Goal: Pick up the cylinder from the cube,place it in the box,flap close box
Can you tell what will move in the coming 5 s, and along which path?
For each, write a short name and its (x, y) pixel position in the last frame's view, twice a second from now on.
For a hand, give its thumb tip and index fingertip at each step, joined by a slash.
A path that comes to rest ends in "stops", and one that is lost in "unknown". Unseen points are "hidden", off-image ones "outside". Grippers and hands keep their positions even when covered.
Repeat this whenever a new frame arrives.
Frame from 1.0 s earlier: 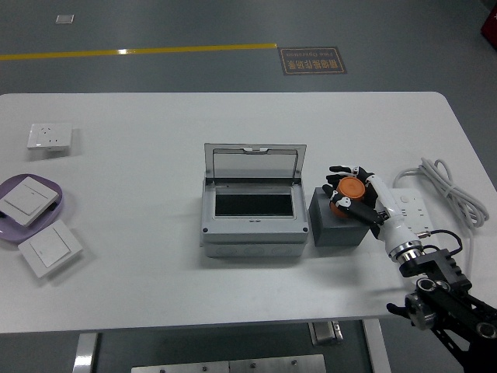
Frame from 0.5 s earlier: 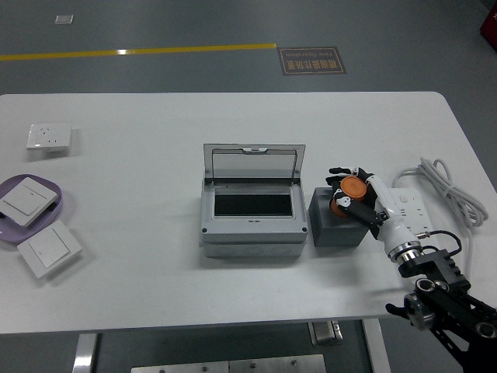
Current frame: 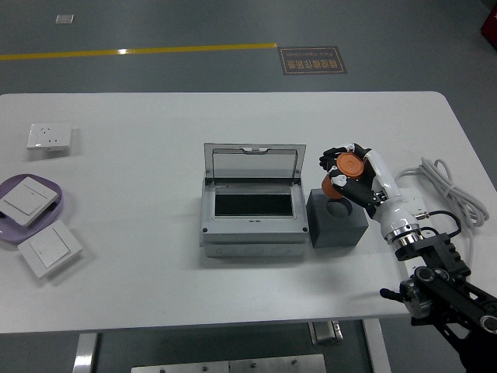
orange cylinder: (342, 176) (276, 182) (255, 190) (261, 199) (261, 201) (260, 202) (257, 204) (266, 205) (266, 203) hidden hidden
white and black robot hand: (330, 173)/(324, 154) (257, 183)/(245, 170) (231, 202)/(220, 191) (241, 210)/(233, 194) (237, 211)/(227, 191) (235, 211)/(225, 191) (229, 217)/(222, 196) (214, 216)/(214, 187) (212, 165)/(211, 139) (235, 148)/(238, 129) (247, 153)/(250, 134)
human hand on the left: outside outside outside outside (75, 58)/(84, 72) (171, 106)/(171, 125) (217, 135)/(199, 172) (218, 142)/(204, 175) stops
human hand on the right: outside outside outside outside (170, 60)/(176, 68) (267, 124)/(285, 144) (280, 144)/(303, 176) (278, 155)/(302, 184) (280, 193)/(299, 210) (282, 157)/(302, 190) (282, 143)/(303, 183)

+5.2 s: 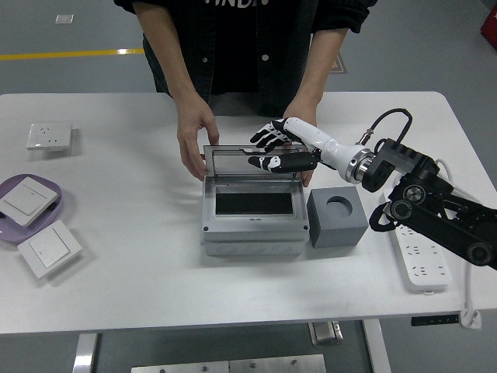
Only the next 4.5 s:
transparent hinged box lid: (254, 163) (253, 196) stops
white and black robot hand: (248, 160)/(250, 141) (238, 205)/(231, 182) (262, 166)/(261, 145) (318, 135)/(318, 118) (339, 128)/(340, 115) (344, 132)/(345, 121) (361, 124)/(363, 113) (365, 124)/(369, 107) (363, 129)/(371, 105) (367, 124)/(371, 105)
human hand on the left: (214, 144)/(205, 176) (215, 147)/(205, 178) (108, 66)/(111, 86) outside outside outside outside outside outside outside
human hand on the right: (282, 143)/(304, 183) (284, 159)/(311, 177) (211, 93)/(221, 104) outside outside outside outside outside outside outside

